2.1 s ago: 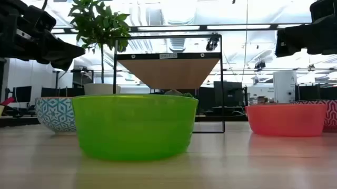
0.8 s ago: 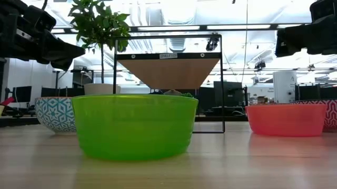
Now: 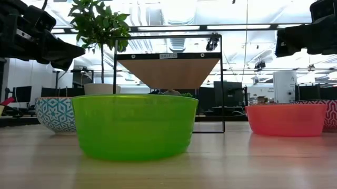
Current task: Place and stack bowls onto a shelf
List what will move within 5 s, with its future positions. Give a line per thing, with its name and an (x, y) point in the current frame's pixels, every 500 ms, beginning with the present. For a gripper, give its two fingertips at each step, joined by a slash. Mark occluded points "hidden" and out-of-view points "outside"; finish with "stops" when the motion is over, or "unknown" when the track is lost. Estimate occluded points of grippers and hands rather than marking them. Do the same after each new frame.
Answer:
robot's left gripper: (84, 52)/(84, 52) (85, 45)/(85, 45) outside outside outside (105, 10)/(105, 10) (104, 26)/(104, 26) (105, 26)/(105, 26) (104, 30)/(104, 30) (96, 37)/(96, 37) (95, 38)/(95, 38)
robot's right gripper: (285, 44)/(280, 45) (280, 43)/(276, 44) (270, 18)/(267, 23) (244, 13)/(243, 17) (251, 27)/(251, 29) (257, 34)/(259, 36) (279, 64)/(281, 64) (261, 71)/(263, 71) (242, 75)/(247, 76) (256, 88)/(265, 87) (256, 100)/(265, 100)

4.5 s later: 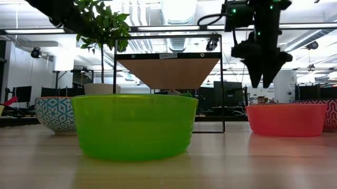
orange bowl: hidden hidden hidden (274, 113) (251, 85) (226, 60) (195, 51) hidden hidden hidden hidden
robot's right gripper: (256, 88)/(265, 87) (256, 100)/(265, 100) (255, 114)/(264, 114) (261, 116)/(262, 116) (242, 89)/(243, 89) (211, 52)/(211, 53) (179, 54)/(179, 54) (168, 65)/(168, 65) (169, 70)/(170, 70) (169, 70)/(170, 70) (170, 55)/(173, 56)

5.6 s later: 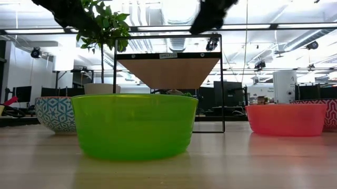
yellow plastic bowl: (1, 113) (1, 113) (1, 113) (1, 113) (1, 113) (1, 113) (1, 113) (5, 116) (22, 59) (75, 16) (148, 12)
robot's left gripper: (101, 30)/(101, 30) (102, 35)/(102, 35) (95, 33)/(95, 33) (82, 51)/(82, 51) (3, 62)/(3, 62) outside outside outside outside outside outside
robot's right gripper: (192, 33)/(193, 36) (222, 39)/(221, 43) (227, 50)/(226, 53) (229, 53)/(228, 56) (229, 53)/(228, 56) (229, 54)/(228, 56) (230, 55)/(229, 57) (231, 55)/(229, 58) (232, 54)/(230, 56) (233, 54)/(231, 57) (243, 45)/(240, 49)

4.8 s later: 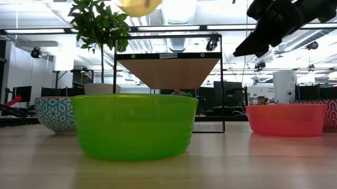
yellow plastic bowl: (138, 1) (163, 28) (173, 47) (171, 55) stops
red patterned bowl: (321, 115) (321, 115) (321, 115) (321, 115) (321, 115) (321, 115) (321, 115) (321, 115) (321, 115) (323, 115) (299, 94)
robot's left gripper: outside (158, 21)/(158, 21) (169, 46)/(169, 46) (168, 51)/(168, 51) (167, 40)/(164, 38) (154, 24)/(152, 21) (143, 13)/(142, 10) (136, 26)/(135, 23) (132, 34)/(130, 32) stops
robot's right gripper: (239, 50)/(236, 53) (243, 43)/(241, 47) (245, 49)/(242, 52) (246, 52)/(243, 55) (244, 49)/(242, 54) (235, 37)/(235, 44) (248, 55)/(251, 60) (287, 73)/(296, 75) (288, 96)/(299, 95) (295, 112)/(302, 110) (298, 108)/(299, 108)

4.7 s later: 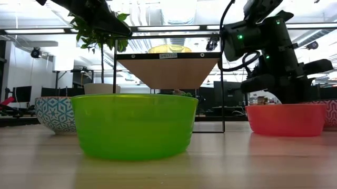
red patterned bowl: (324, 114) (283, 80) (242, 45) (196, 31) (180, 43) (180, 52) hidden hidden hidden hidden hidden
robot's left gripper: (132, 34)/(130, 32) (132, 34)/(130, 32) (132, 34)/(131, 33) (132, 35)/(131, 34) (130, 42)/(128, 41) (130, 42)/(128, 41) (129, 42)/(128, 42) (129, 42)/(128, 42) (128, 44)/(127, 44) (128, 44)/(127, 44) (120, 51)/(120, 50)
robot's right gripper: (298, 114)/(301, 113) (290, 89)/(290, 89) (235, 45)/(235, 45) (191, 29)/(191, 29) (183, 45)/(183, 45) (184, 53)/(184, 53) (182, 57)/(182, 57) (180, 57)/(178, 56) (168, 40)/(168, 41) (157, 56)/(157, 56) (160, 27)/(160, 27)

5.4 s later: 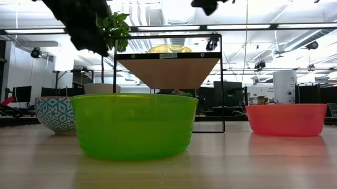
dark blue patterned bowl: hidden hidden hidden hidden hidden hidden hidden (82, 77) (94, 56) (98, 54) (109, 41)
robot's left gripper: (108, 56)/(107, 51) (77, 86)/(74, 85) (81, 96)/(75, 98) (80, 105)/(74, 107) (78, 109)/(75, 110) (76, 108)/(75, 108) (79, 85)/(79, 85) (78, 74)/(78, 74) (91, 43)/(91, 43) (93, 44)/(93, 44) (103, 34)/(103, 34)
robot's right gripper: (194, 5)/(194, 5) (228, 1)/(228, 1) (231, 10)/(231, 10) (230, 10)/(230, 10) (230, 9)/(230, 9) (230, 9)/(230, 9) (231, 11)/(231, 11) (231, 13)/(231, 13) (231, 11)/(231, 11) (234, 12)/(234, 12) (234, 12)/(234, 12)

